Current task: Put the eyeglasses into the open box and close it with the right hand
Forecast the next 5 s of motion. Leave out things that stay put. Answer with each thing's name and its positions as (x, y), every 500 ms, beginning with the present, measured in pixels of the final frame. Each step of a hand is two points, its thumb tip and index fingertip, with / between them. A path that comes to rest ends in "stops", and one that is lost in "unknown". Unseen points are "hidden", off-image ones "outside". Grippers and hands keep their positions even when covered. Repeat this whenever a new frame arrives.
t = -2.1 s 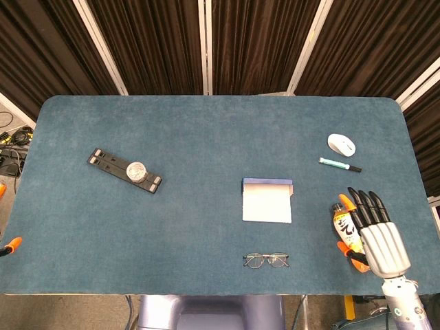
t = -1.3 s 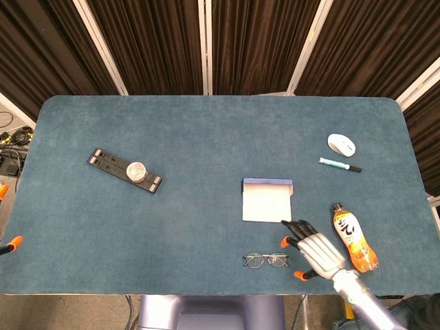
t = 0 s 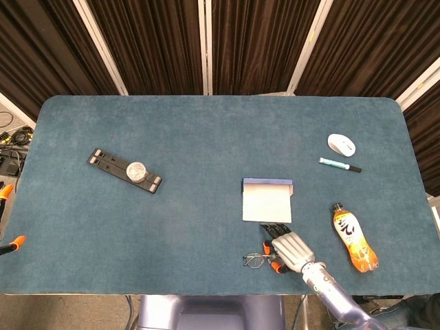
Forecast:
wire-frame eyeglasses: (266, 261) (267, 260) (266, 259) (264, 247) (264, 220) (263, 197) (263, 196) (264, 197) (265, 194) (267, 191) (269, 191)
right robot hand: (272, 263)/(267, 254) (272, 261)/(271, 256) (270, 259)/(269, 255) (269, 246)/(268, 242) (269, 219)/(268, 214) (269, 197)/(269, 193) (270, 198)/(267, 157) (256, 210)/(247, 168) (250, 205)/(241, 164) (256, 197)/(247, 157) (264, 199)/(251, 159)

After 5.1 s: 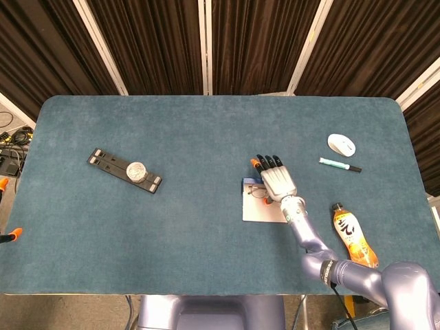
wire-frame eyeglasses: (269, 191) (269, 190) (269, 188) (268, 188) (268, 188) (268, 188) (268, 188) (267, 188) (267, 188) (264, 181) (263, 176)
blue glasses box with white lining: (267, 200) (267, 200) (267, 200) (267, 200) (267, 200) (267, 200) (267, 200) (267, 199) (266, 199) (264, 191) (263, 184)
left robot hand: (21, 230)/(7, 179) (22, 230)/(8, 179) (23, 230)/(9, 179) (24, 231)/(12, 180) (26, 232)/(14, 180) stops
right robot hand: (265, 200)/(252, 160) (267, 193)/(256, 153) (265, 191)/(256, 150) (264, 203)/(251, 165) (271, 219)/(260, 192) (269, 222)/(259, 200) (269, 223)/(259, 202) (268, 223)/(259, 203) (268, 222)/(258, 202) (267, 213)/(260, 199) (266, 204)/(260, 191)

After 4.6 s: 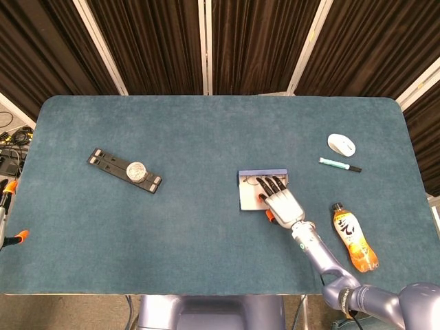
wire-frame eyeglasses: (263, 179) (263, 175) (262, 180) (265, 201) (266, 217) hidden hidden hidden hidden hidden hidden
blue glasses box with white lining: (263, 190) (262, 183) (261, 185) (264, 203) (266, 218) (265, 222) stops
right robot hand: (267, 211)/(260, 197) (266, 202)/(260, 189) (266, 200)/(262, 190) (275, 212)/(270, 203) (275, 221)/(270, 214) (268, 221)/(262, 213) (266, 220)/(251, 202) (274, 229)/(248, 198) (280, 238)/(250, 206) (273, 235)/(249, 211) (274, 235)/(248, 209)

